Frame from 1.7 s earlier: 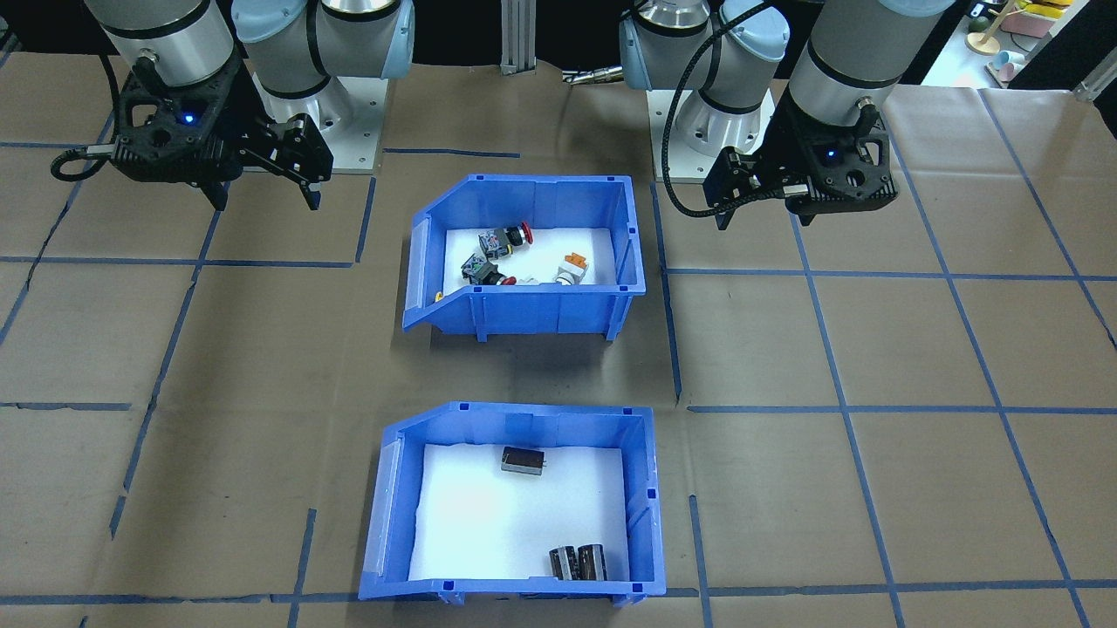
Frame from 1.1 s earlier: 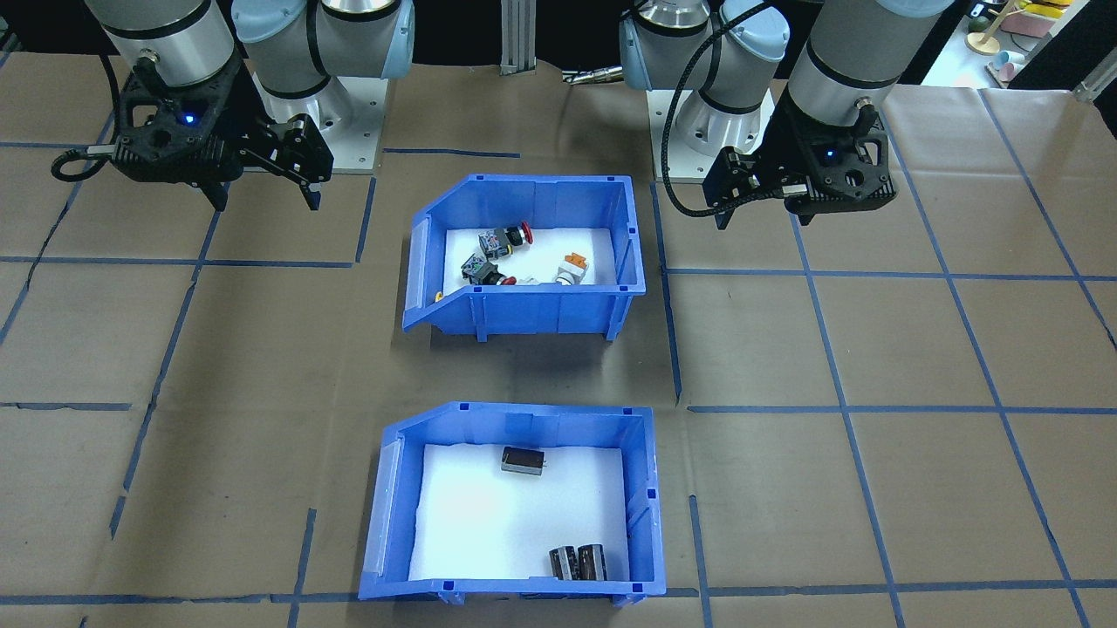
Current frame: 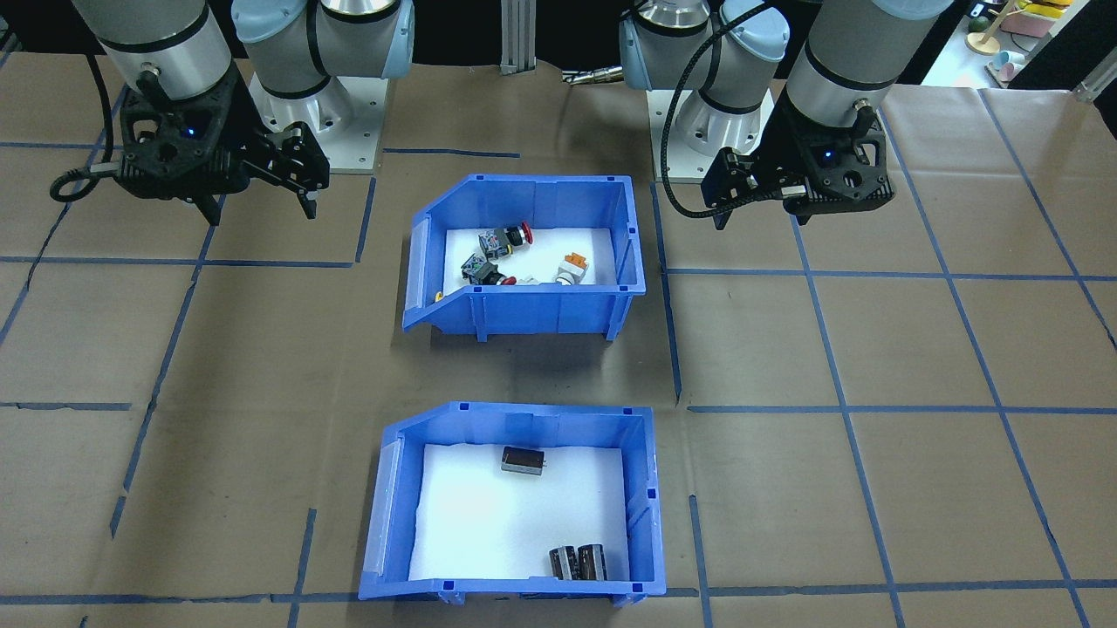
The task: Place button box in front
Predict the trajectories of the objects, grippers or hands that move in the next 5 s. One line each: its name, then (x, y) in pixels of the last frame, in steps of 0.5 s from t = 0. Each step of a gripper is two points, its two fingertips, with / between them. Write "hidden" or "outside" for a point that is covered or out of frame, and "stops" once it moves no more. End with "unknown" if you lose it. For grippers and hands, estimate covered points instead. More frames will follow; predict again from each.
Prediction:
blue bin with push buttons: (527, 256) (527, 256) (527, 256) (527, 256) (527, 256) (527, 256) (527, 256) (527, 256) (527, 256) (529, 250) (558, 268)
blue bin with black capacitors: (515, 501) (515, 501) (515, 501) (515, 501) (515, 501) (515, 501) (515, 501) (515, 501) (515, 509) (490, 516) (400, 515)
robot's left gripper: (798, 219)/(722, 224) (781, 211)/(713, 226) (749, 175)/(703, 212) (680, 136)/(663, 180) (606, 121)/(597, 164) (589, 138)/(581, 180) (576, 143)/(568, 185) (572, 153)/(565, 195) (555, 178)/(551, 206) (549, 195)/(549, 195) (554, 197)/(554, 197)
robot's right gripper: (309, 214)/(220, 220) (314, 257)/(227, 288) (358, 303)/(298, 368) (439, 340)/(408, 417) (531, 375)/(521, 454) (549, 388)/(549, 464) (545, 393)/(545, 465) (548, 426)/(547, 451) (552, 433)/(552, 439) (541, 432)/(541, 438) (450, 443)/(450, 449)

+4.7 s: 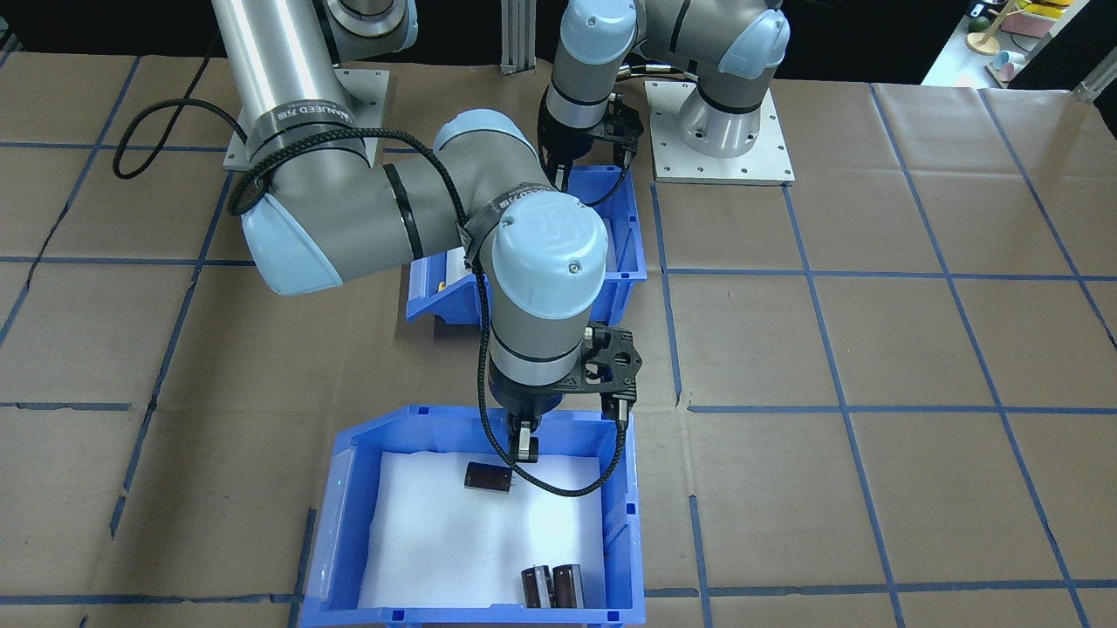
blue bin with push buttons: (531, 248) (574, 278) (617, 309) (624, 349) (588, 401) (551, 452) (517, 494) (492, 512) (488, 506) (485, 499) (483, 495)
blue bin with black capacitors: (478, 518) (357, 514) (236, 510) (164, 488) (152, 443) (140, 398) (134, 367) (137, 362) (141, 357) (146, 352) (159, 339)
robot's left gripper: (550, 195)/(550, 195) (568, 205)/(568, 205) (641, 238)/(641, 238) (675, 293)/(675, 293) (642, 353)/(642, 353) (578, 387)/(578, 387) (535, 417)/(535, 417) (513, 432)/(513, 432) (503, 422)/(503, 422) (504, 412)/(504, 425) (515, 381)/(515, 447)
robot's right gripper: (519, 433)/(519, 439) (407, 445)/(406, 452) (292, 435)/(291, 440) (177, 390)/(176, 395) (150, 333)/(150, 337) (148, 298)/(148, 302) (154, 288)/(153, 292) (155, 285)/(154, 289) (155, 284)/(154, 289) (159, 283)/(158, 287) (180, 262)/(179, 266)

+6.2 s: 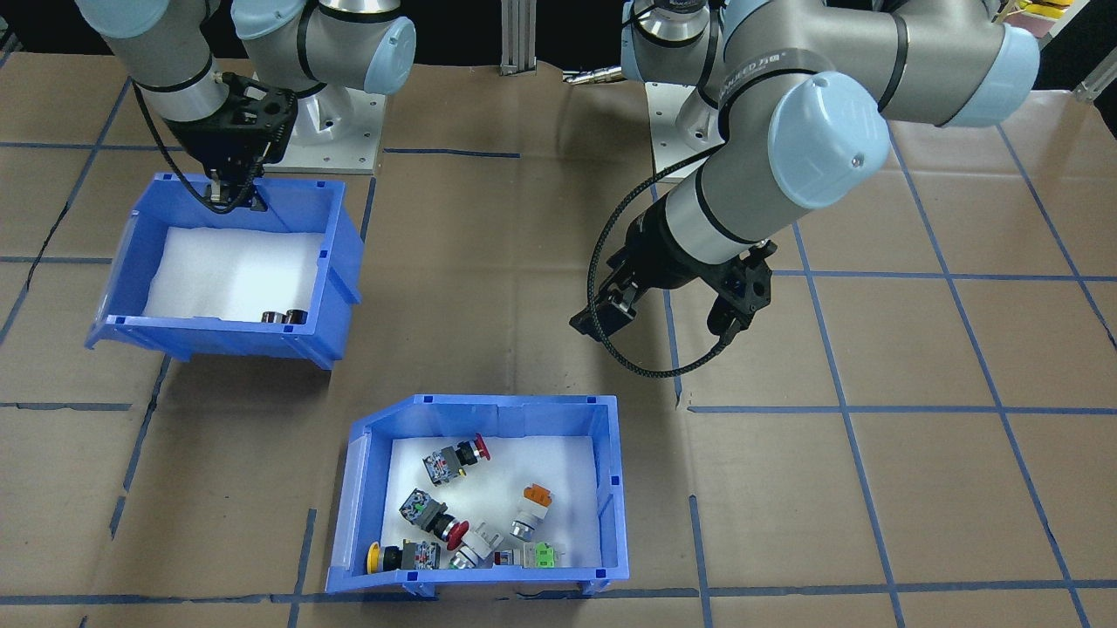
blue bin with black capacitors: (232, 269) (291, 255) (352, 245) (413, 243) (428, 248) (443, 253) (457, 258) stops
robot's left gripper: (613, 272)/(579, 328) (715, 236)/(646, 261) (793, 224)/(715, 230) (807, 223)/(723, 217) (821, 274)/(730, 269) (806, 270)/(719, 264) (799, 272)/(714, 266) (794, 282)/(711, 276) stops
robot's right gripper: (264, 204)/(262, 208) (324, 191)/(322, 195) (391, 179)/(390, 184) (455, 183)/(454, 187) (478, 191)/(477, 195) (484, 170)/(481, 210) (483, 168)/(481, 210) (462, 148)/(451, 195) (388, 141)/(353, 189) (328, 168)/(264, 211) (309, 241)/(212, 258)

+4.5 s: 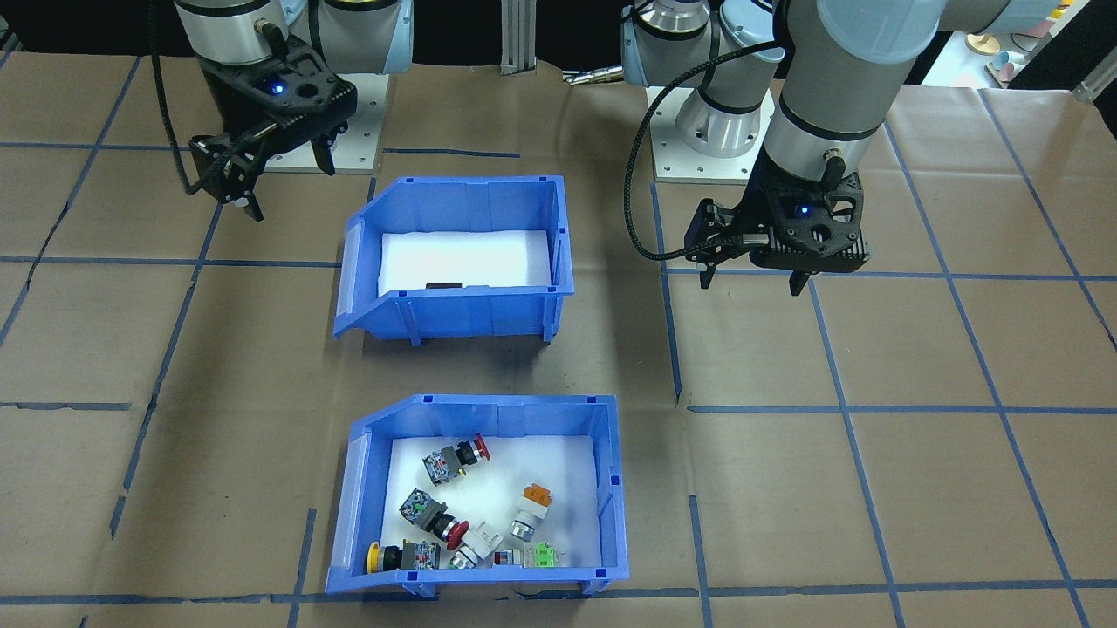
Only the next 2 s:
robot's right gripper: (326, 172)/(259, 214) (307, 246)/(210, 261) (255, 276)/(161, 263) (282, 259)/(194, 239) (292, 263)/(205, 243)

